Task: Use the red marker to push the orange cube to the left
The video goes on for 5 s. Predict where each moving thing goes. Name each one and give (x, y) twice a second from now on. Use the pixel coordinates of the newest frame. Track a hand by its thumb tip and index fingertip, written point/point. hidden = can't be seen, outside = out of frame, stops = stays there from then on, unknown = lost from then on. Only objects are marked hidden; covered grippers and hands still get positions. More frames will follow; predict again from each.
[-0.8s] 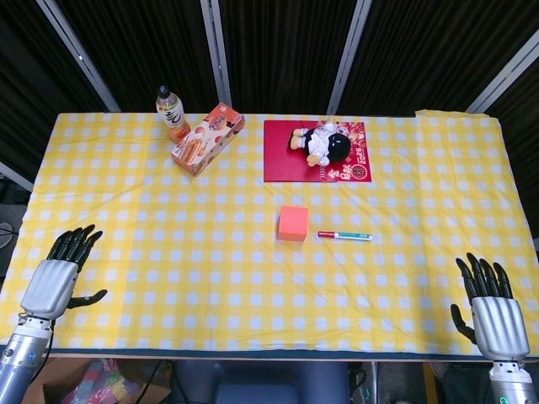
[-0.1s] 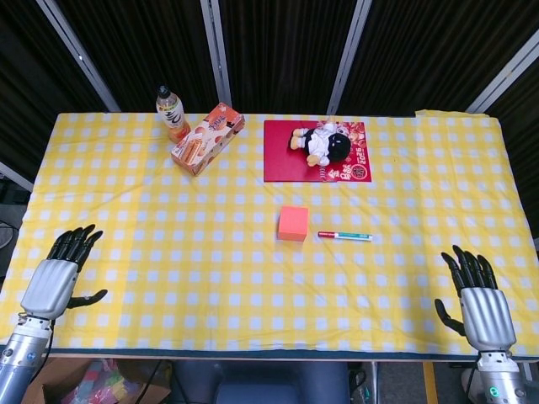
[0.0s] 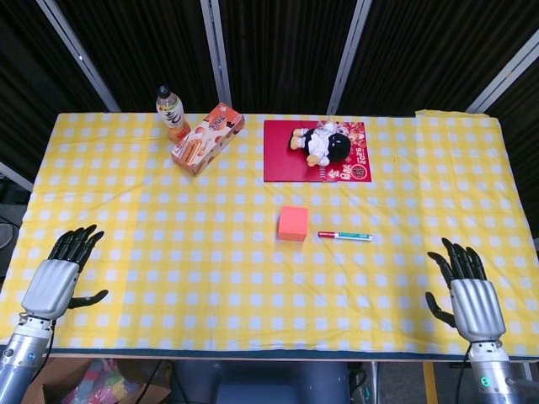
orange cube: (293, 223) (293, 223) (293, 223) (293, 223) (293, 223) (293, 223) (293, 223) (293, 223) (278, 224) (246, 229) (238, 231)
red-capped marker: (345, 237) (345, 237) (345, 237) (345, 237) (345, 237) (346, 236) (345, 234) (344, 229) (321, 225) (288, 229) (298, 232)
right robot hand: (427, 293)/(428, 253) (375, 255)/(372, 231) (357, 243)/(355, 222) (353, 239)/(352, 222) (356, 240)/(356, 225) (357, 241)/(359, 230) (357, 242)/(359, 234) (355, 237)/(358, 230) (334, 232)/(335, 225) (302, 235)/(303, 227) (312, 238)/(312, 229)

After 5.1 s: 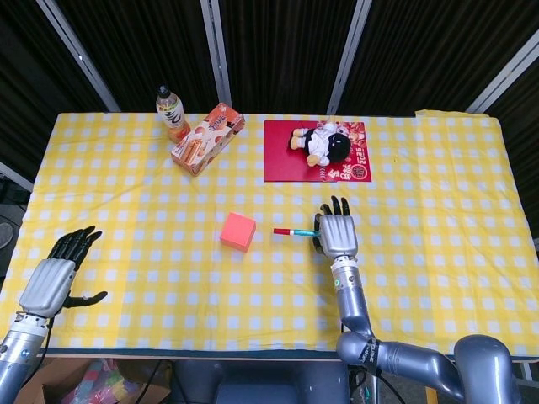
orange cube: (238, 231) (232, 232) (214, 234) (196, 237) (194, 238) (184, 239) (173, 240) (177, 238) stops
red-capped marker: (302, 232) (282, 234) (257, 238) (242, 243) (249, 242) (226, 244) (218, 244) (270, 228) (325, 233) (337, 238) (337, 239)
right robot hand: (316, 238)/(317, 230) (295, 240)/(296, 231) (271, 242)/(272, 234) (256, 247)/(256, 239) (263, 246)/(264, 238) (240, 248)/(240, 240) (233, 249)/(233, 239) (285, 233)/(286, 224) (339, 239)/(340, 230) (355, 244)/(353, 209) (386, 258)/(385, 212)

